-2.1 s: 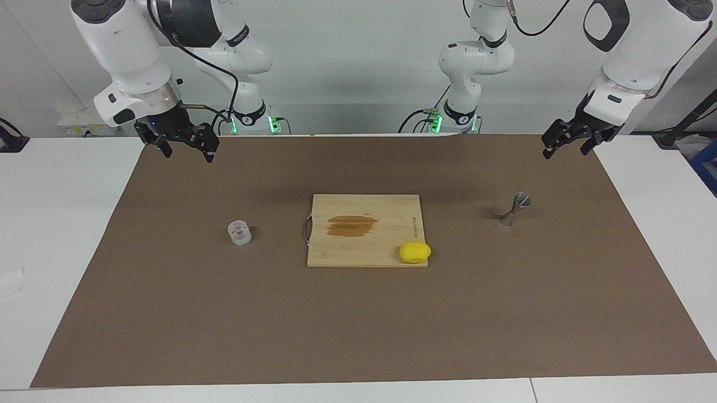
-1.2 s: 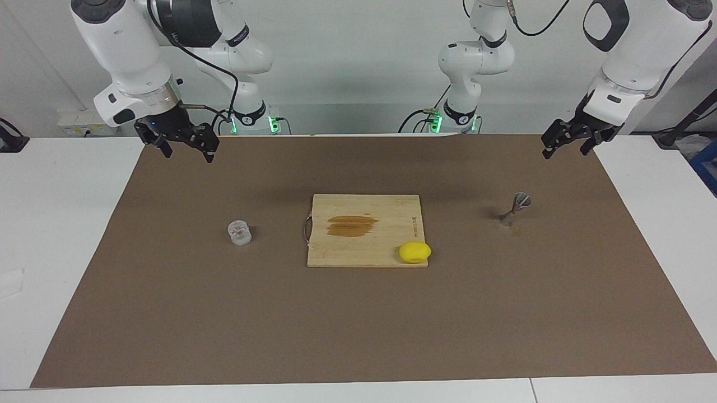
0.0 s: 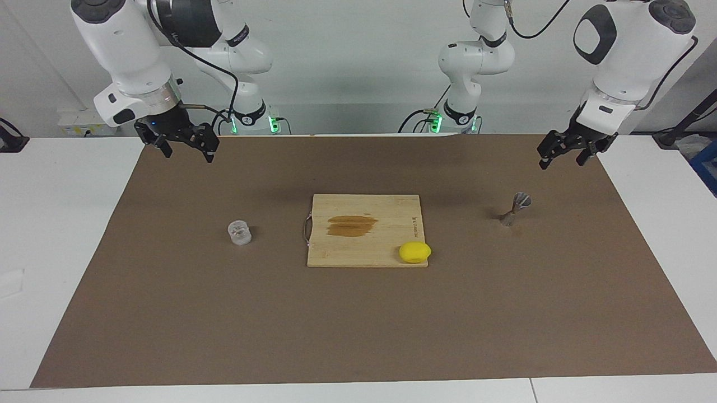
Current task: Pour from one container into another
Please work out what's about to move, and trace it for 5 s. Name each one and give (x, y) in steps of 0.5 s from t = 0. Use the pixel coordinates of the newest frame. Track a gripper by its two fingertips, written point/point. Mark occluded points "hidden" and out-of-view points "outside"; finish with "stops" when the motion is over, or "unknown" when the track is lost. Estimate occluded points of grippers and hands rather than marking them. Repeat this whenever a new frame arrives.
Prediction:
robot's left gripper: (544, 169)/(577, 165) (532, 181)/(564, 178) (534, 184)/(566, 180) (516, 172)/(549, 170) (498, 164)/(531, 164) (526, 163)/(554, 178) (537, 171)/(558, 196) (540, 180)/(553, 209) (525, 180)/(536, 210) (519, 187)/(532, 216) (515, 190)/(530, 216)

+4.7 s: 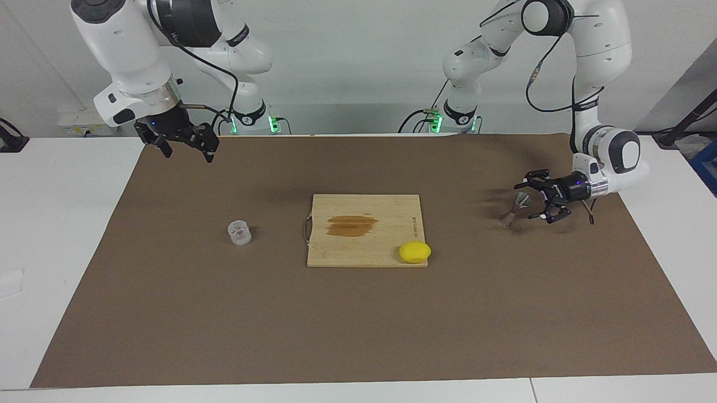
metal jigger: (515, 209) (515, 209) (515, 209) (515, 209) (515, 209) (514, 209) (503, 210) (474, 207) (446, 201) (406, 202) (361, 207)
robot's left gripper: (517, 189)/(531, 216) (515, 189)/(530, 216) (515, 187)/(529, 213) (514, 188)/(528, 212) (514, 192)/(525, 210) (516, 194)/(524, 208) (506, 194)/(513, 208) (474, 193)/(478, 208) (443, 179)/(446, 195) (379, 190)/(382, 206) (352, 190)/(355, 207)

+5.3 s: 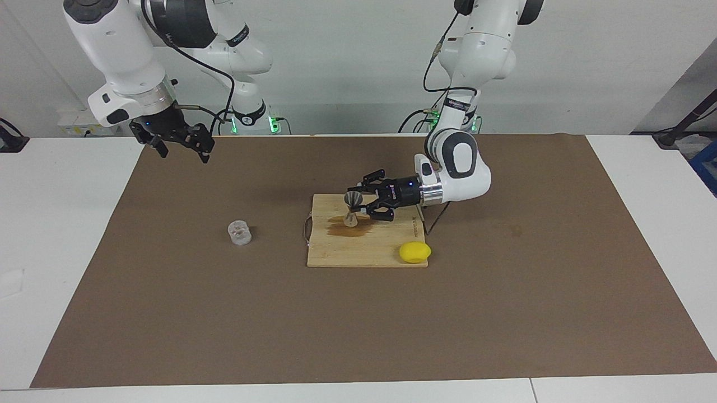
metal jigger: (352, 209) (340, 216) stops
small clear glass: (239, 233) (239, 233) (239, 233) (239, 233) (239, 233) (239, 233) (239, 233) (239, 233) (238, 233) (240, 229) (258, 223)
robot's left gripper: (347, 197)/(351, 213) (335, 200)/(339, 216) (336, 204)/(340, 218) (342, 201)/(350, 226) (373, 200)/(382, 225) (430, 189)/(437, 212) (485, 176)/(485, 196) (524, 174)/(518, 195) (535, 171)/(530, 195) (558, 155)/(571, 184) (558, 150)/(589, 174)
robot's right gripper: (167, 155)/(205, 160) (167, 155)/(205, 160) (167, 155)/(206, 160) (172, 155)/(204, 167) (193, 175)/(205, 197) (213, 201)/(209, 229) (222, 216)/(215, 245) (237, 222)/(231, 249) (251, 225)/(245, 248) (248, 227)/(244, 241) (272, 218)/(269, 233)

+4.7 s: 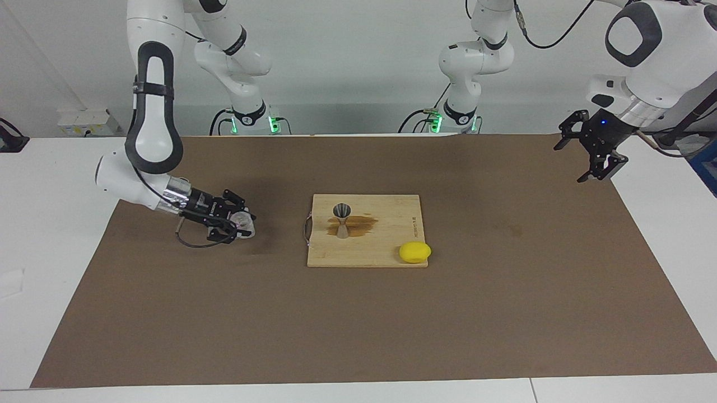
small clear glass: (243, 225) (272, 220) (299, 212) (313, 213) (318, 213) (321, 212) (320, 213) (319, 213) (298, 219) (259, 228) (238, 232)
robot's left gripper: (560, 149)/(585, 177) (557, 153)/(593, 169) (570, 157)/(605, 163) (569, 159)/(603, 161) (569, 159)/(603, 161) (568, 159)/(602, 160) (565, 159)/(600, 161) (563, 160)/(598, 161) (567, 157)/(602, 158) (563, 153)/(598, 154) (563, 152)/(598, 153)
robot's right gripper: (256, 221)/(253, 235) (290, 215)/(288, 230) (314, 210)/(314, 225) (327, 209)/(329, 223) (326, 209)/(330, 222) (328, 206)/(334, 219) (327, 207)/(333, 219) (331, 205)/(334, 219) (312, 215)/(312, 230) (274, 224)/(271, 239) (249, 228)/(247, 242)

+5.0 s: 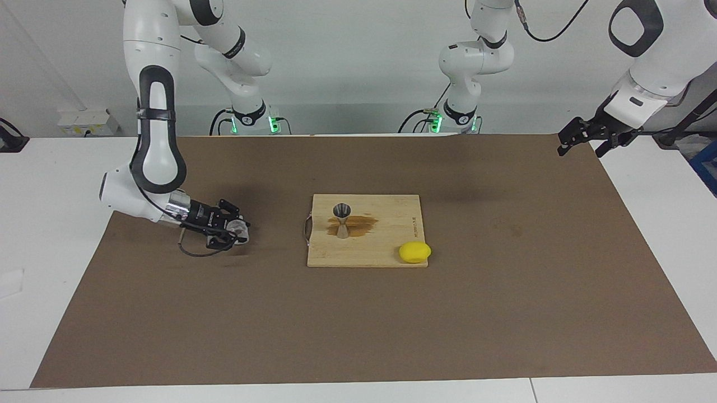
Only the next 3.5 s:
robot's right gripper: (249, 228)/(247, 242) (242, 221)/(238, 246) (222, 211)/(220, 235) (230, 204)/(250, 219) (196, 189)/(228, 198) (172, 157)/(208, 166) (176, 146)/(213, 154) (176, 146)/(214, 152)

